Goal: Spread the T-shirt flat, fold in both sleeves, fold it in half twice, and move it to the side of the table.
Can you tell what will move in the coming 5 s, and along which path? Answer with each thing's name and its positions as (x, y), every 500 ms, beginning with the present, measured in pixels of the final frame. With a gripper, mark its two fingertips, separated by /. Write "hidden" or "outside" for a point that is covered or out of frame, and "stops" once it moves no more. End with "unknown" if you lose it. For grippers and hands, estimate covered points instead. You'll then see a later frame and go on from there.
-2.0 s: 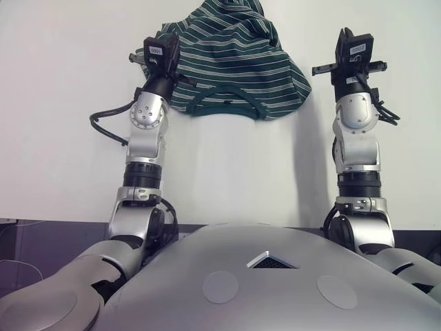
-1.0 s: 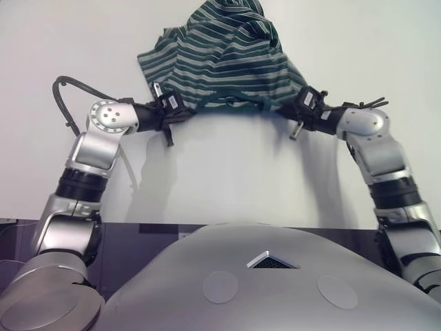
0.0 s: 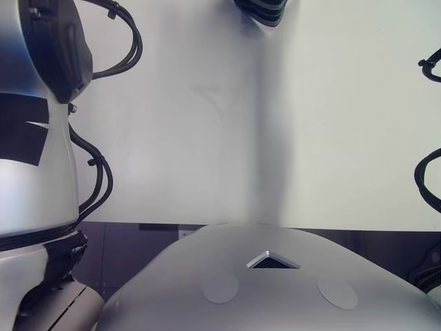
green striped T-shirt: (262, 6) (262, 60) (260, 110) (261, 116) (262, 117) (262, 117) (261, 117) (258, 116) (260, 116) stops
left gripper: outside (205, 128)/(203, 132) (200, 170)/(199, 177) (182, 147)/(182, 154) (164, 115)/(166, 117) (169, 110)/(169, 113) (170, 110)/(170, 115) (153, 114)/(154, 117) (170, 120)/(171, 124) (186, 125)/(187, 132) (190, 119)/(191, 125)
right gripper: outside (317, 150)/(316, 146) (310, 177)/(311, 170) (303, 158)/(307, 148) (302, 100)/(308, 92) (300, 90)/(307, 86) (301, 91)/(308, 87) (305, 93)/(311, 89) (308, 96)/(315, 91) (311, 99)/(318, 94) (318, 114)/(325, 108)

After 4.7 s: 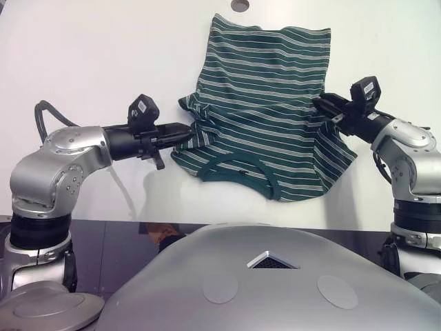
green striped T-shirt: (264, 116) (263, 116) (262, 116) (258, 114) (248, 112) (248, 112) (242, 111) (235, 107) (236, 93) (236, 90) (225, 85)
left gripper: (193, 128)/(194, 134) (188, 113)/(189, 119) (183, 99)/(185, 103) (187, 100)/(188, 103) (168, 116)/(171, 129) (187, 136)/(186, 154) (193, 115)/(192, 126) (193, 85)/(193, 89) (198, 60)/(198, 63) (199, 61)/(201, 63) (202, 71)/(202, 74)
right gripper: (312, 101)/(320, 95) (321, 123)/(328, 117) (331, 145)/(337, 139) (310, 148)/(312, 143) (308, 145)/(312, 129) (300, 174)/(299, 154) (298, 152)/(297, 140) (297, 116)/(299, 111) (295, 78)/(297, 74) (283, 77)/(285, 73) (262, 90)/(263, 87)

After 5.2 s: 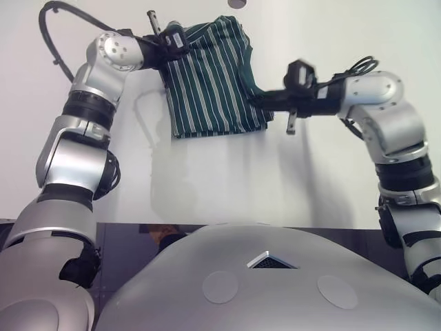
green striped T-shirt: (213, 82) (213, 82) (216, 83) (216, 83) (215, 94) (209, 87) (199, 74) (216, 63) (351, 81) (424, 115) (423, 125)
left gripper: (192, 44)/(192, 48) (177, 112)/(176, 125) (177, 111)/(178, 123) (205, 136)/(203, 141) (184, 115)/(183, 119) (168, 83)/(168, 87) (155, 48)/(157, 51) outside (111, 23)/(120, 22) (126, 19)/(132, 18) (144, 24)/(147, 23)
right gripper: (249, 102)/(250, 99) (270, 135)/(274, 121) (275, 130)/(276, 115) (260, 121)/(262, 116) (250, 85)/(251, 81) (235, 57)/(236, 54) (212, 48)/(214, 44) (219, 57)/(220, 53) (353, 89)/(355, 86) (433, 55)/(436, 53) (408, 22)/(411, 20)

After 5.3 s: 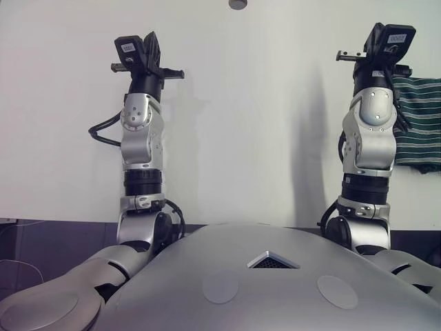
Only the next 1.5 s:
left gripper: (152, 32)/(154, 31) (155, 35)/(157, 35) (161, 30)/(164, 30) (157, 23)/(160, 23)
right gripper: (377, 23)/(381, 23) (363, 29)/(367, 29) (358, 44)/(362, 44) (359, 58)/(363, 58)

